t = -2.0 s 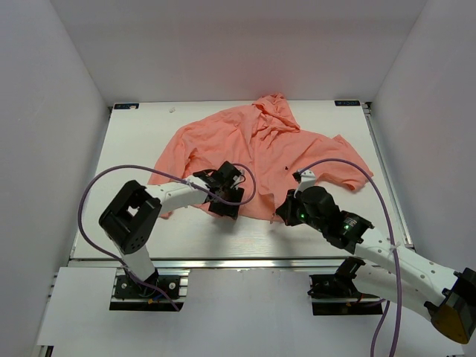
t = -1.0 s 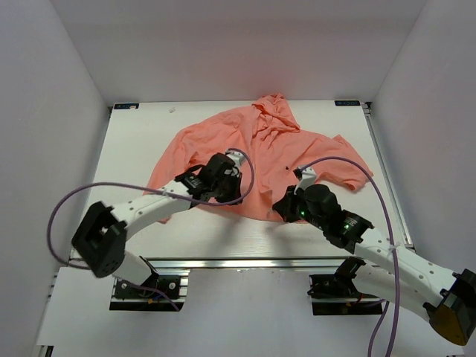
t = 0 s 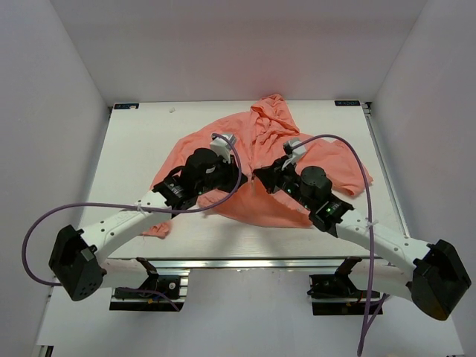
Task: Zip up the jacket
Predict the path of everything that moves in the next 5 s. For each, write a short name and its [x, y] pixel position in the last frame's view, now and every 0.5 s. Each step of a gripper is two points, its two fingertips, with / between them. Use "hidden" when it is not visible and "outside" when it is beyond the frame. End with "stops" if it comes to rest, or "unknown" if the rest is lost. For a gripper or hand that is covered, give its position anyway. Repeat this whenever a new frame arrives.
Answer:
robot's left gripper: [247, 178]/[247, 178] [243, 173]/[243, 173] [250, 172]/[250, 172] [252, 173]/[252, 173] [253, 174]/[253, 174] [253, 175]/[253, 175] [256, 176]/[256, 176] stops
robot's right gripper: [255, 169]/[255, 169] [261, 167]/[261, 167] [262, 184]/[262, 184] [261, 181]/[261, 181] [261, 178]/[261, 178] [262, 175]/[262, 175] [263, 172]/[263, 172] [265, 177]/[265, 177] stops

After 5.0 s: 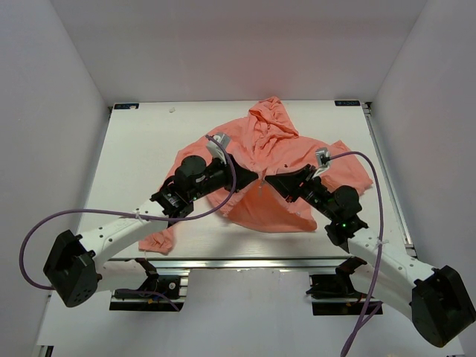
robot's left gripper: [257, 174]/[257, 174] [258, 175]/[258, 175] [260, 175]/[260, 175] [252, 156]/[252, 156] [253, 143]/[253, 143] [254, 142]/[254, 142] [254, 143]/[254, 143] [253, 144]/[253, 144] [252, 144]/[252, 144] [254, 147]/[254, 147] [256, 152]/[256, 152]
robot's right gripper: [266, 175]/[266, 175] [266, 175]/[266, 175] [268, 178]/[268, 178] [274, 143]/[274, 143] [271, 140]/[271, 140] [263, 148]/[263, 148] [263, 147]/[263, 147] stops

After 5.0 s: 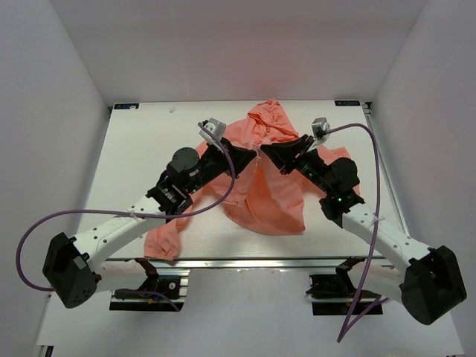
robot's left gripper: [256, 152]/[256, 152] [255, 157]/[255, 157] [256, 165]/[256, 165] [257, 171]/[257, 171] [258, 176]/[258, 176] [259, 185]/[259, 185] [259, 190]/[259, 190] [261, 194]/[261, 194] stops
robot's right gripper: [261, 145]/[261, 145] [260, 149]/[260, 149] [259, 153]/[259, 153] [260, 155]/[260, 155] [260, 160]/[260, 160] [261, 171]/[262, 169] [264, 166]/[278, 154] [291, 103]/[315, 102] [280, 203]/[300, 197] [255, 222]/[273, 214] [258, 210]/[269, 207]

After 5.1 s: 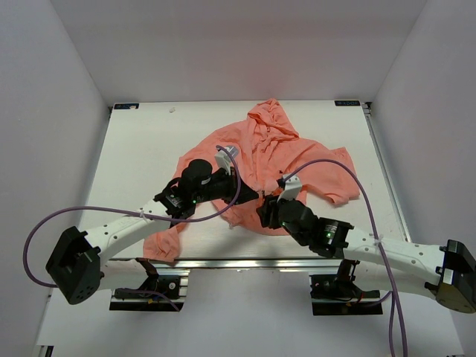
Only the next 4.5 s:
robot's left gripper: [258, 195]/[258, 195] [258, 195]/[258, 195] [255, 200]/[255, 200] [253, 207]/[253, 207] [247, 218]/[247, 218] [233, 240]/[233, 240] [228, 247]/[228, 247] [233, 236]/[233, 236] [223, 231]/[243, 234] [164, 147]/[186, 138]
robot's right gripper: [257, 209]/[268, 206] [262, 207]/[262, 207] [265, 208]/[265, 208] [266, 196]/[266, 196] [272, 180]/[272, 180] [282, 164]/[282, 164] [292, 121]/[292, 121] [296, 103]/[296, 103] [299, 101]/[320, 100] [341, 126]/[367, 134]

